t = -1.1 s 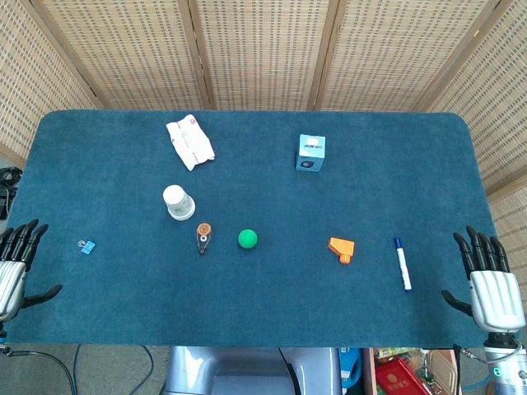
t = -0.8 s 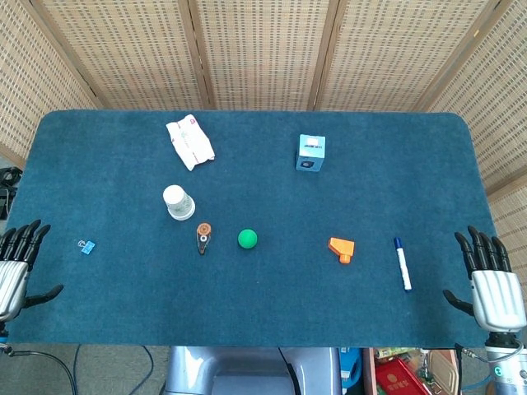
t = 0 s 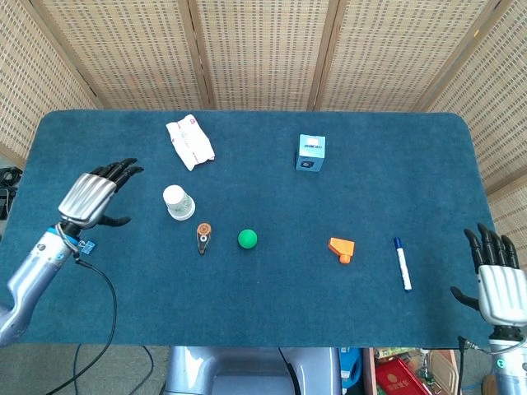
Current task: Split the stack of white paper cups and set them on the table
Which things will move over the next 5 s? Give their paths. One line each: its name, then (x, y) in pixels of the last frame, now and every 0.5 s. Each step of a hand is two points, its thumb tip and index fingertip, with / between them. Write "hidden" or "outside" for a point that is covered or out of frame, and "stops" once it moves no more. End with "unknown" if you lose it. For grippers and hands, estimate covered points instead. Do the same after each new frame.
white paper cup: (178, 202) (178, 202) (178, 202) (179, 200) (177, 201) (177, 201) (177, 197) (187, 188) (228, 195) (264, 209) (273, 215)
stack of white paper cups: (179, 204) (179, 204) (179, 204) (181, 202) (179, 203) (179, 204) (180, 200) (193, 190) (234, 197) (271, 211) (281, 217)
left robot hand: (130, 219)/(143, 170) (157, 216)/(171, 177) (167, 216)/(179, 180) (172, 211)/(182, 181) (171, 207)/(177, 178) (174, 209)/(181, 182) (175, 206)/(178, 181) (183, 196)/(177, 171) (220, 202)/(216, 176) (256, 215)/(255, 189) (266, 220)/(266, 195)
right robot hand: (451, 287)/(465, 230) (457, 287)/(471, 230) (459, 289)/(473, 231) (459, 289)/(474, 231) (459, 290)/(475, 232) (458, 290)/(473, 232) (457, 290)/(471, 232) (446, 285)/(452, 228) (416, 261)/(406, 215) (369, 242)/(354, 210) (327, 236)/(310, 211)

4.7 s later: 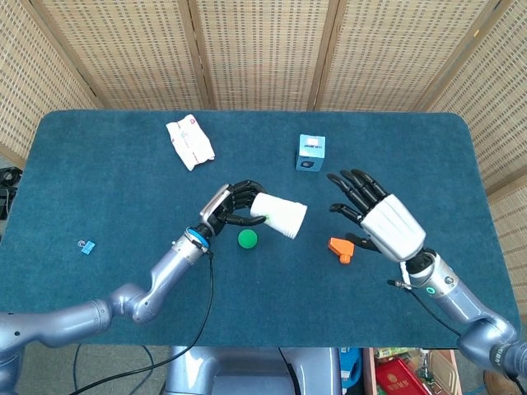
white paper cup: (274, 213) (273, 216) (273, 218) (273, 219) (273, 220) (273, 220) (273, 219) (251, 204) (189, 190) (153, 192) (150, 202)
stack of white paper cups: (282, 216) (280, 219) (279, 221) (280, 222) (280, 222) (280, 222) (281, 222) (297, 221) (342, 222) (361, 227) (354, 231)
left robot hand: (266, 219)/(265, 193) (267, 221)/(266, 196) (267, 223)/(267, 199) (267, 224)/(267, 201) (268, 225)/(267, 202) (268, 226)/(268, 204) (266, 225)/(266, 202) (244, 209)/(242, 188) (185, 196)/(181, 174) (148, 200)/(145, 162) (142, 210)/(141, 156)
right robot hand: (346, 236)/(330, 209) (315, 236)/(297, 213) (299, 234)/(282, 214) (295, 232)/(278, 215) (293, 231)/(276, 216) (293, 232)/(275, 216) (294, 233)/(278, 218) (313, 229)/(297, 213) (348, 228)/(333, 215) (361, 225)/(339, 200) (356, 221)/(324, 181)

